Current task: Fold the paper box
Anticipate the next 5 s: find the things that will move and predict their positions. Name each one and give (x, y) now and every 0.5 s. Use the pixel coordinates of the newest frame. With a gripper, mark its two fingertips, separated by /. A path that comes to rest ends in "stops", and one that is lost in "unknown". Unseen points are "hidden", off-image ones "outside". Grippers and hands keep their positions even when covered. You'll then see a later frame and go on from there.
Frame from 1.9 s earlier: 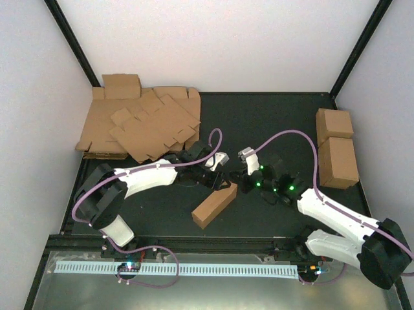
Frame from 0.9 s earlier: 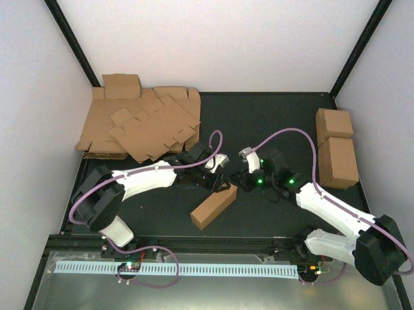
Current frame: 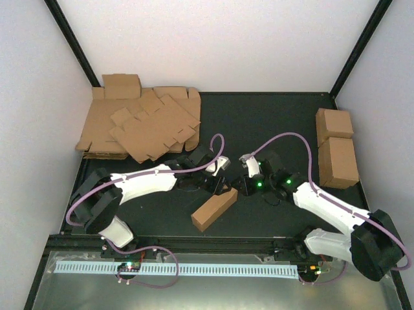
small folded cardboard box: (214, 209) (214, 208) (215, 207) (215, 207) (215, 207) (217, 208) (222, 211) (224, 212) (225, 213) stops
robot's left gripper: (224, 186)/(230, 189) (223, 186)/(230, 189) (220, 187)/(229, 190) (215, 188)/(230, 198) (214, 195)/(225, 204) (218, 198)/(226, 204) (222, 200)/(232, 209) (227, 202)/(236, 210) stops
robot's right gripper: (232, 185)/(235, 183) (233, 187)/(235, 186) (235, 187)/(236, 187) (236, 188)/(236, 187) (235, 188)/(236, 187) (237, 189)/(237, 188) (238, 190)/(242, 189) (240, 186)/(244, 185) (238, 189)/(243, 188) (234, 183)/(242, 183) (236, 187)/(241, 188)

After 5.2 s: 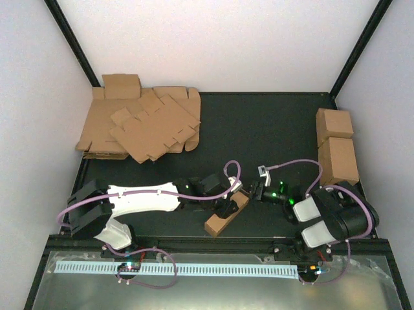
small folded cardboard box: (227, 214) (228, 214) (228, 215) (228, 215) (226, 215) (227, 204) (231, 179) (230, 170) (233, 170) (240, 168) (295, 137)
robot's left gripper: (228, 202)/(237, 210) (229, 202)/(237, 210) (229, 203)/(238, 210) (227, 201)/(239, 211) (220, 201)/(237, 217) (221, 200)/(229, 209) (222, 176)/(228, 190) (227, 168)/(234, 180) (230, 169)/(237, 181) (228, 166)/(241, 188) (223, 174)/(239, 200)
robot's right gripper: (236, 187)/(241, 189) (237, 187)/(240, 191) (237, 187)/(239, 190) (239, 177)/(242, 178) (245, 172)/(256, 172) (251, 167)/(267, 173) (247, 160)/(260, 180) (248, 164)/(256, 188) (248, 157)/(251, 176) (250, 160)/(253, 172) (307, 132)/(308, 144)

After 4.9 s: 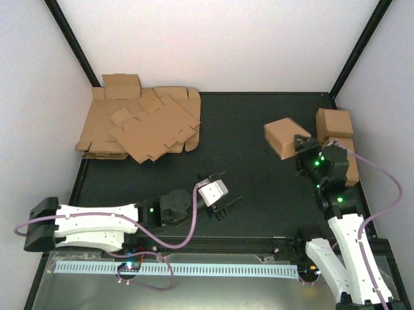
small folded cardboard box: (288, 138) (342, 136) (343, 143) (346, 143) (348, 143) (355, 142) (351, 146) (324, 160) (300, 165) (291, 167) (297, 167)
robot's left gripper: (224, 172)/(241, 198) (214, 183)/(229, 209) (210, 184)/(223, 211) (211, 186)/(224, 213) (211, 187)/(224, 214) (212, 188)/(224, 215) (214, 190)/(226, 218) (213, 190)/(224, 218) (211, 188)/(223, 214) (202, 178)/(218, 197) (201, 179)/(217, 197)
robot's right gripper: (296, 136)/(297, 148) (348, 132)/(348, 145) (349, 142)/(349, 154) (353, 145)/(352, 157) (352, 144)/(351, 156) (363, 142)/(361, 154) (360, 146)/(356, 160) (364, 152)/(360, 177) (341, 127)/(354, 149) (269, 158)/(270, 158) (284, 162)/(285, 162)

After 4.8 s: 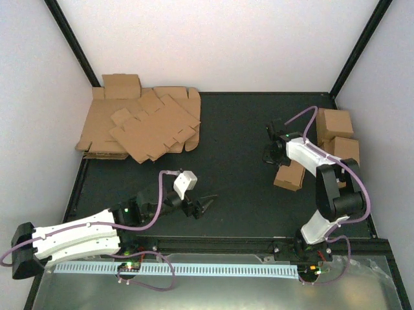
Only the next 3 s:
small folded cardboard box: (291, 167) (308, 169) (312, 171) (316, 172) (319, 172) (322, 172) (323, 172)
large closed cardboard box: (340, 163) (341, 163) (344, 163) (348, 163) stops
robot's left gripper: (200, 178)/(216, 196) (201, 179)/(217, 197) (201, 180)/(217, 197) (201, 179)/(217, 197) (175, 165)/(196, 176) (129, 159)/(156, 160) (119, 158)/(144, 156)
robot's right gripper: (274, 160)/(275, 160) (294, 163)/(296, 164) (299, 166)/(303, 166) (305, 170)/(306, 170) (274, 150)/(291, 151) (275, 153)/(299, 150) (279, 144)/(303, 141)

